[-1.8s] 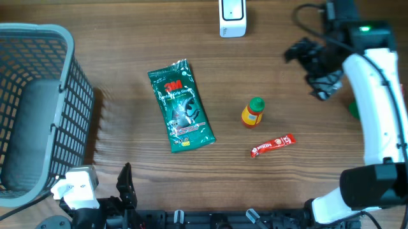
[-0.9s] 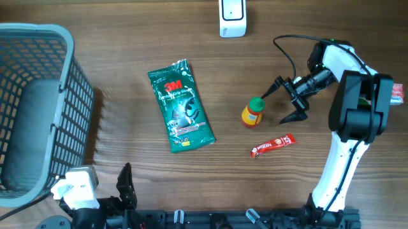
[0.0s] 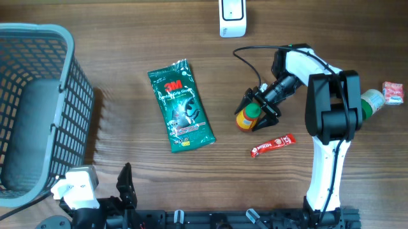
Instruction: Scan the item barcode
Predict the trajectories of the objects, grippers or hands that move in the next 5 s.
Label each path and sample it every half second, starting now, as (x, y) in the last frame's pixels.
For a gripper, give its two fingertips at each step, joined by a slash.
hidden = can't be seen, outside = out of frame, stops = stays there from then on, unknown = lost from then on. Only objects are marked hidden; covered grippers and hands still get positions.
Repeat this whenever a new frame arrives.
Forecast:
red sauce bottle with yellow label and green cap: (248, 118) (250, 123) (260, 119) (279, 103) (272, 68) (248, 22) (255, 10) (307, 23) (376, 58) (383, 78) hidden
small pink packet: (393, 93) (393, 93) (393, 93) (393, 93) (393, 93) (393, 93) (393, 93) (393, 93) (393, 96) (394, 101) hidden
robot's right gripper: (236, 115)/(252, 130) (239, 121)/(250, 132) (249, 111)/(262, 121) (274, 105)/(288, 119) (266, 33)/(275, 49) outside/(252, 2) outside/(246, 8) (324, 8)/(331, 23) (386, 60)/(389, 75) outside (346, 23)/(364, 62)

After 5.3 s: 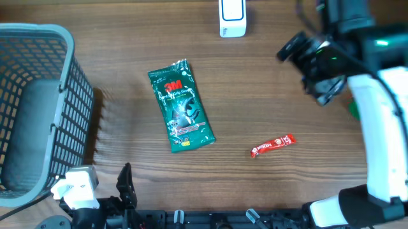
red Nescafe stick sachet: (273, 145) (273, 145) (265, 146) (231, 149) (233, 144) (248, 147) (252, 150) (249, 141) (243, 110) (233, 59) (222, 8)
robot's right gripper: (279, 67)/(306, 95) (249, 136)/(264, 154) (252, 152)/(253, 153) (220, 145)/(221, 146) (218, 141)/(218, 142) (242, 134)/(242, 134) (243, 140)/(243, 141) (243, 138)/(243, 138) (235, 104)/(235, 105) (238, 35)/(238, 35) (211, 17)/(211, 17)

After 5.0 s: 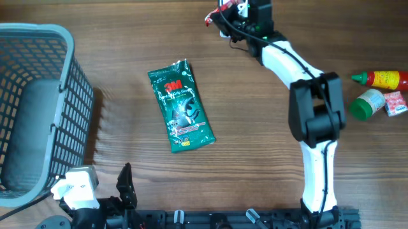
red Nescafe stick sachet: (222, 8) (224, 21) (297, 24) (359, 50) (368, 68) stops
robot's right gripper: (211, 17)/(211, 17) (202, 33)/(202, 33) (303, 2)/(303, 2) (367, 46)/(367, 56) (340, 19)/(348, 46) (193, 75)/(223, 74) (171, 96)/(201, 90) (161, 109)/(188, 99) (167, 113)/(184, 106) (178, 120)/(179, 119) (181, 115)/(182, 115)

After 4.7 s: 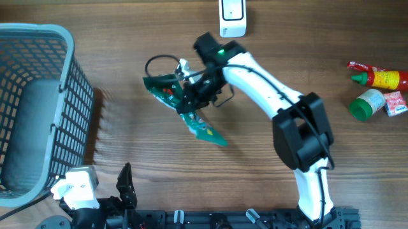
green 3M gloves packet: (184, 109) (182, 111) (183, 111) (184, 111) (191, 110) (198, 110) (215, 88) (218, 52) (209, 10) (215, 1) (236, 2)
robot's right gripper: (178, 113)/(179, 113) (179, 115)/(179, 115) (175, 108)/(175, 108) (173, 105)/(173, 106) (173, 105)/(173, 106) (182, 106)/(183, 106) (214, 87)/(216, 86) (214, 44)/(215, 44) (199, 0)/outside outside outside

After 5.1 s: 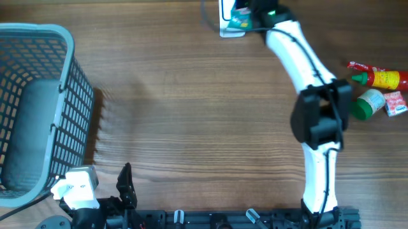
red sauce bottle with yellow label and green cap: (384, 80) (385, 84) (387, 88) stops
green 3M gloves packet: (241, 2) (307, 29) (373, 56) (386, 62) stops
small pink packet: (395, 103) (394, 107) (394, 112) stops
robot's right gripper: outside (384, 32)/(384, 33) outside outside outside outside outside outside outside outside (344, 109)/(348, 118)

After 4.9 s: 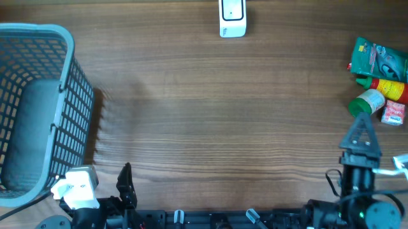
robot's left gripper: (87, 167)/(128, 164) (87, 167)/(128, 165) (87, 167)/(128, 165) (87, 167)/(128, 165) (87, 167)/(128, 164) (87, 167)/(128, 165) (87, 167)/(128, 165) (87, 167)/(129, 165) (101, 138)/(141, 146) (117, 120)/(152, 128) (118, 118)/(152, 126)
robot's right gripper: (359, 111)/(362, 119) (328, 107)/(333, 117) (311, 111)/(328, 120) (297, 116)/(330, 116) stops

